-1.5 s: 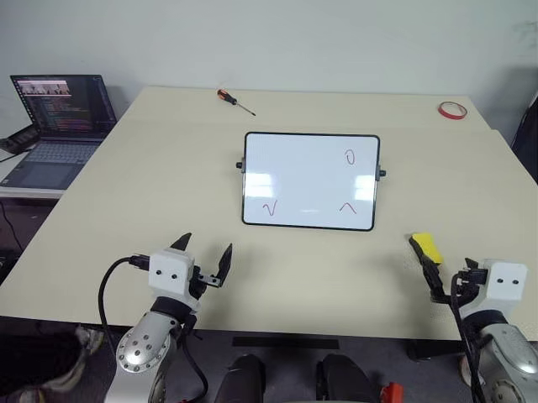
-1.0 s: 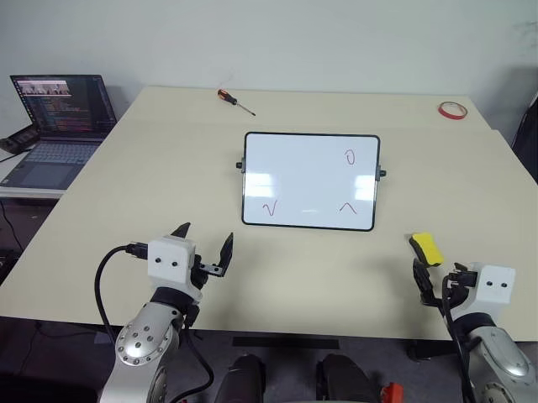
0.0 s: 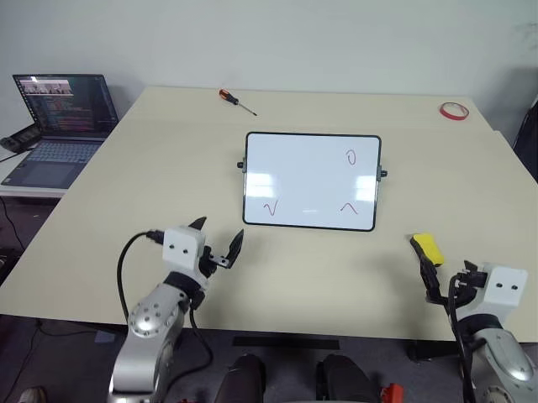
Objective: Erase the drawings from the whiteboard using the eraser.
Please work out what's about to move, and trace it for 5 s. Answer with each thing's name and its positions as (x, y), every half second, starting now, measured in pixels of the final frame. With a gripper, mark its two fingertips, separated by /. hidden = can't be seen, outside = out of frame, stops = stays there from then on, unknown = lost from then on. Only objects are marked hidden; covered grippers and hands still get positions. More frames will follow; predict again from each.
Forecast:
yellow and black eraser: (426, 249) (426, 249) (426, 249) (426, 249) (425, 248) (424, 247) (426, 228) (381, 168) (359, 153) (356, 167) (368, 187)
left gripper: (206, 217)/(243, 229) (254, 212)/(280, 235) (301, 206)/(316, 240) (339, 202)/(345, 244) (338, 203)/(344, 245) (338, 204)/(344, 246) (316, 162)/(336, 200) (292, 168)/(317, 198) (285, 165)/(312, 193) (290, 169)/(315, 196) (284, 180)/(310, 208)
right gripper: (422, 254)/(464, 260) (417, 248)/(461, 252) (411, 242)/(458, 244) (405, 238)/(453, 238) (407, 237)/(441, 238) (409, 236)/(431, 238) (410, 217)/(434, 219) (367, 160)/(390, 160) (346, 149)/(368, 147) (344, 164)/(365, 161) (354, 183)/(376, 179)

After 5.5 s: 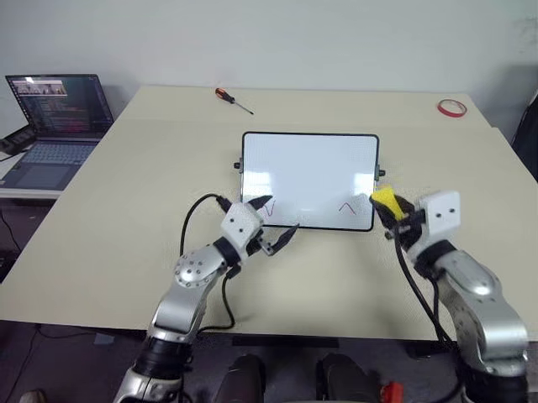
yellow and black eraser: (388, 204) (416, 257) (388, 208) (346, 211) (361, 219) (382, 237) (402, 242) (411, 263) (367, 227) (286, 193) (284, 191)
left gripper: (272, 196)/(299, 223) (272, 227)/(299, 255) (270, 212)/(297, 239) (271, 207)/(298, 235) (272, 204)/(299, 232) (275, 204)/(303, 232) (253, 216)/(284, 241) (230, 215)/(264, 236) (223, 222)/(258, 239) (222, 229)/(256, 245) (221, 228)/(256, 243)
right gripper: (370, 197)/(393, 194) (396, 247)/(420, 244) (372, 205)/(392, 198) (330, 207)/(349, 199) (350, 221)/(365, 210) (370, 238)/(386, 228) (379, 234)/(404, 229) (389, 253)/(414, 251) (346, 222)/(369, 215) (269, 191)/(287, 181) (272, 192)/(285, 180)

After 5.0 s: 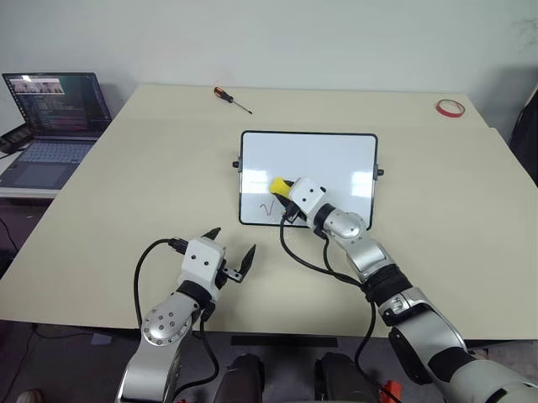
yellow and black eraser: (284, 191) (272, 212) (272, 196) (277, 203) (354, 192) (430, 233) (418, 240) (417, 244) (418, 247) stops
left gripper: (221, 228)/(256, 243) (222, 228)/(257, 243) (223, 229)/(257, 246) (229, 225)/(264, 243) (268, 202)/(295, 231) (335, 219)/(341, 261) (340, 226)/(343, 267) (335, 223)/(340, 265) (334, 220)/(338, 262) (248, 218)/(275, 241) (180, 222)/(224, 231)
right gripper: (272, 192)/(285, 180) (261, 216)/(274, 202) (261, 201)/(274, 187) (268, 207)/(281, 194) (333, 189)/(356, 179) (415, 228)/(436, 226) (403, 235)/(425, 233) (403, 238)/(425, 236) (398, 234)/(440, 235) (426, 231)/(476, 232) (446, 239)/(503, 241)

